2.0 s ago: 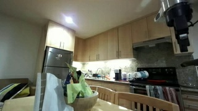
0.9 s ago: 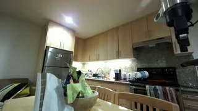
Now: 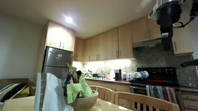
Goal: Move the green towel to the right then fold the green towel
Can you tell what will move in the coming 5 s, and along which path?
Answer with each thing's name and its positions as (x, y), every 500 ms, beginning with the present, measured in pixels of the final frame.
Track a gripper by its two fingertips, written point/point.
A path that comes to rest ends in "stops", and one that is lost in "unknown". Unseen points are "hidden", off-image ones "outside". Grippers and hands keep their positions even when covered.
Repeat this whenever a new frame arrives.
gripper: (166, 50)/(164, 45) (148, 59)/(144, 55) (144, 71)/(139, 72) (144, 76)/(138, 79) (145, 80)/(139, 84) (142, 90)/(134, 97) (135, 100)/(126, 105) (133, 104)/(123, 108) (132, 105)/(122, 109) (132, 109)/outside outside

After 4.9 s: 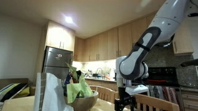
gripper: outside outside outside outside outside outside outside (135, 109)/(128, 110) (131, 100)/(120, 102) (129, 98)/(118, 101) (129, 102)/(119, 110)

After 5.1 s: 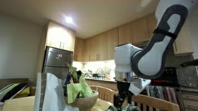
gripper: (129, 103)/outside (132, 110)/outside outside outside outside outside outside outside outside outside outside

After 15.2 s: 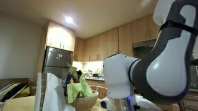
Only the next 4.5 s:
green towel: hidden hidden hidden hidden hidden (128, 110) (127, 110) (123, 110) (120, 109) (120, 108)

